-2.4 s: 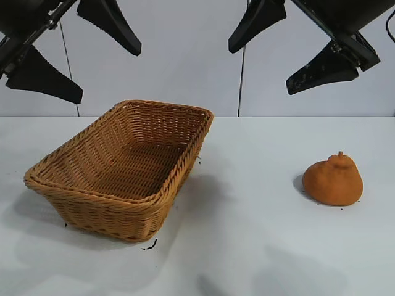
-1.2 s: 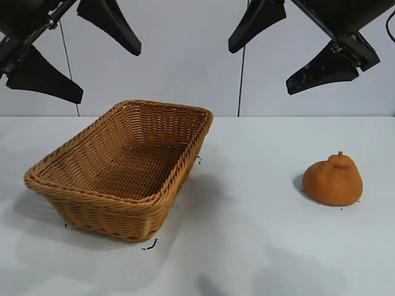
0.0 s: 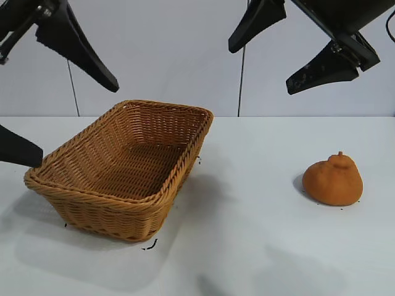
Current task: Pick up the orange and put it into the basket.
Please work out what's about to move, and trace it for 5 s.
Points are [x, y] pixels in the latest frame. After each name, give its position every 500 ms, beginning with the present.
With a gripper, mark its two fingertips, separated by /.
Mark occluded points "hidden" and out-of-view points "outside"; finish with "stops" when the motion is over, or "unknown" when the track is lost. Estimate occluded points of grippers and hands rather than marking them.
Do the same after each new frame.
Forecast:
brown wicker basket: [120, 169] [120, 169] [120, 169] [120, 169] [120, 169] [120, 169] [120, 169] [120, 169] [125, 165] [140, 160] [160, 147]
left gripper: [117, 91]/[41, 163] [77, 93]/[1, 158] [100, 139]/[11, 195] [100, 141]/[35, 197] [108, 144]/[57, 202] [99, 159]/[47, 216] [107, 186]/[62, 237] [106, 200]/[74, 241] [93, 200]/[86, 224] [96, 188]/[92, 207] [92, 160]/[80, 164]

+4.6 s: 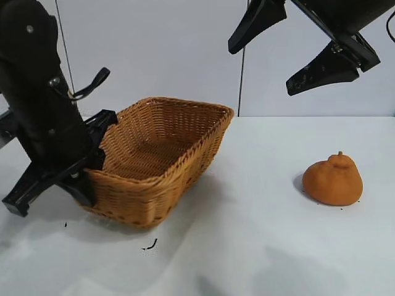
brown wicker basket: [142, 160] [163, 145] [172, 146] [180, 159] [180, 170] stops
left gripper: [96, 187]/[93, 205] [91, 156]/[79, 158] [92, 145]/[77, 141] [103, 159]/[87, 156] [106, 169]/[90, 166] [124, 168]/[76, 172] [124, 106]/[66, 113] [80, 67]/[22, 75] [27, 70]/[2, 78] outside outside

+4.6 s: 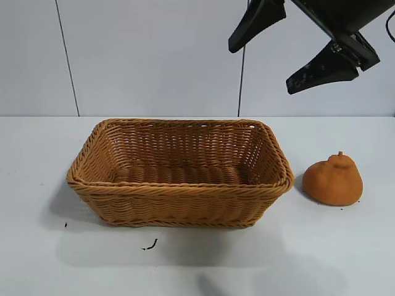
orange with knobbed top: [333, 181] [333, 181] [333, 181] [333, 181] [333, 181] [333, 181] [333, 180] [338, 143] [327, 78] [271, 85] [216, 126]
right gripper: [231, 51]/[289, 92] [231, 51]/[289, 92] [231, 51]/[289, 92] [279, 68]/[337, 94] [334, 94]/[394, 102] [316, 159]/[375, 165] [324, 183]/[358, 183] [338, 147]/[356, 140] [325, 82]/[345, 73] [269, 89]/[289, 78] [215, 131]/[233, 121]

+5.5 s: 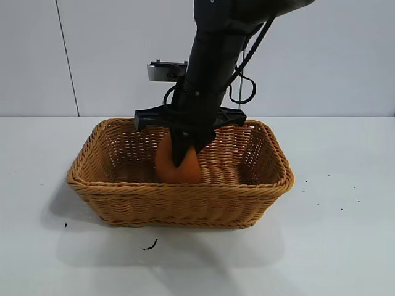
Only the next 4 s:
orange with knobbed top: [178, 161] [183, 172] stops
right gripper: [177, 166]/[192, 157] [156, 165]/[210, 159] [165, 86]/[224, 80] [178, 47]/[238, 44] [260, 60]/[305, 56] [326, 89]/[350, 86] [393, 117]/[394, 117] outside outside

